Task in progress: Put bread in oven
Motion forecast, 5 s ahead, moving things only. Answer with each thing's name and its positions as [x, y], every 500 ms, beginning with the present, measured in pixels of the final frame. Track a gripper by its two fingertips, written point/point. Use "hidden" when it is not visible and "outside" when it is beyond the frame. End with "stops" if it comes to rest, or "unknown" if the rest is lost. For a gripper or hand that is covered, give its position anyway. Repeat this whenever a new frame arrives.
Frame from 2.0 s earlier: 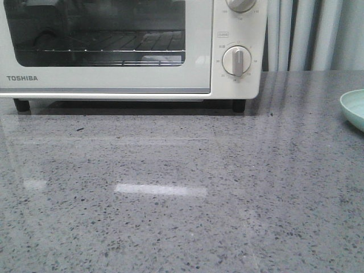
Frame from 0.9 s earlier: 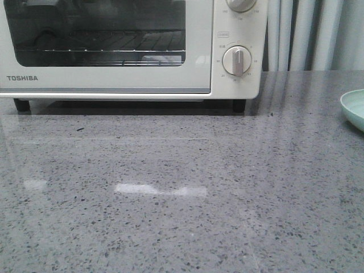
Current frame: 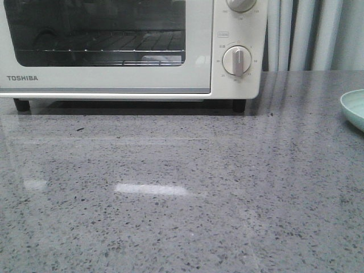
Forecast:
toaster oven door with glass window: [106, 46] [106, 46] [106, 46] [106, 46] [106, 46] [106, 46] [104, 46] [102, 110] [101, 126] stops

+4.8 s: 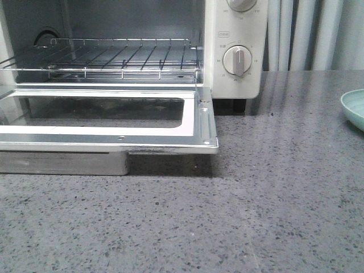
golden striped croissant bread: hidden hidden [214, 40] [123, 21] [133, 40] [137, 43] stops
black robot gripper: outside outside [214, 25]/[225, 20] [124, 13]/[137, 11] [127, 38]/[139, 30] [63, 24]/[98, 34] [9, 13]/[32, 23] outside outside outside outside

